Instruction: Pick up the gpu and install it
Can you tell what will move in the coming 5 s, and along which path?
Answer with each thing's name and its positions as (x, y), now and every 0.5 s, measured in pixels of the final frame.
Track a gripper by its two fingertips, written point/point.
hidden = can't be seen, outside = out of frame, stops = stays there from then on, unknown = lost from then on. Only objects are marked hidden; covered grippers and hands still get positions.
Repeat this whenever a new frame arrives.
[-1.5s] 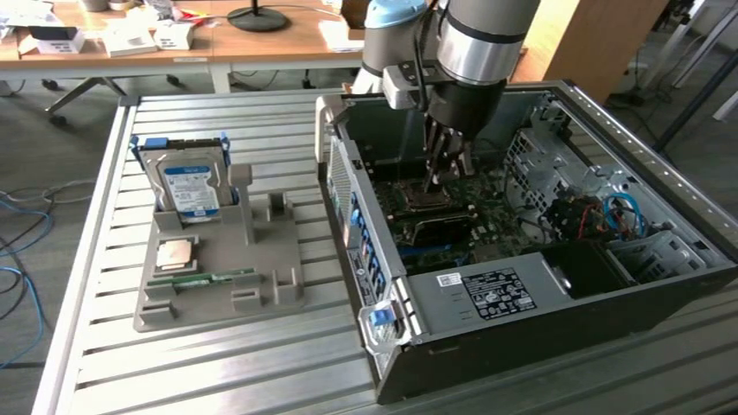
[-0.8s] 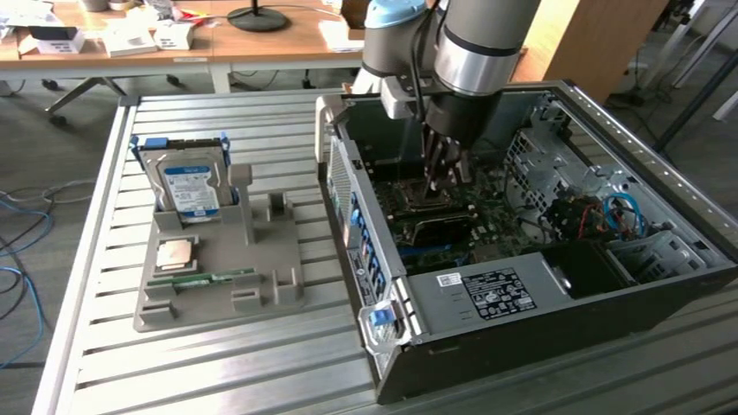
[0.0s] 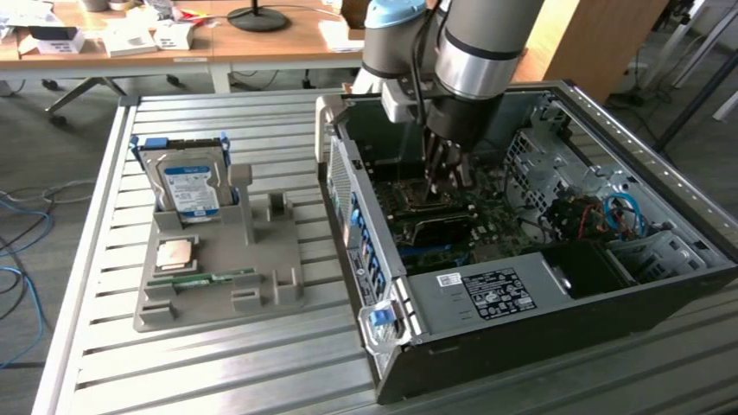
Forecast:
gripper: (430, 197)/(430, 198) (431, 200)/(431, 200) (430, 204)/(430, 205) (428, 209)/(429, 209) (428, 210)/(428, 210) (429, 213)/(429, 213) (428, 215)/(428, 216) stops

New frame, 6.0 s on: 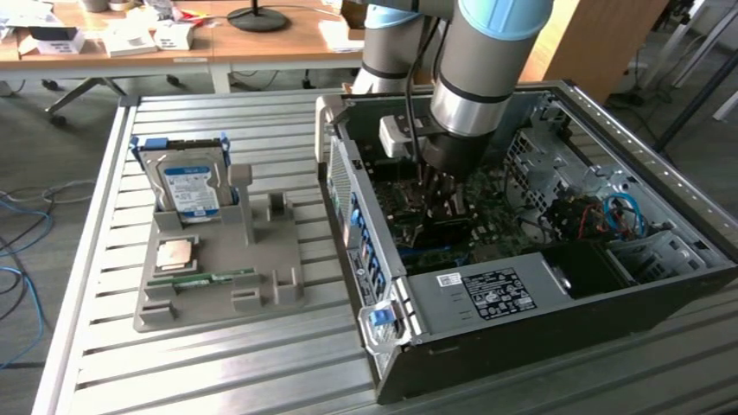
gripper: (427, 221)/(427, 221) (427, 222)/(427, 222) (426, 223)/(426, 223) (426, 221)/(427, 222) (429, 213)/(429, 213) (432, 205)/(432, 205) (435, 195)/(435, 196) (438, 186)/(438, 186) (440, 177)/(440, 178) stops

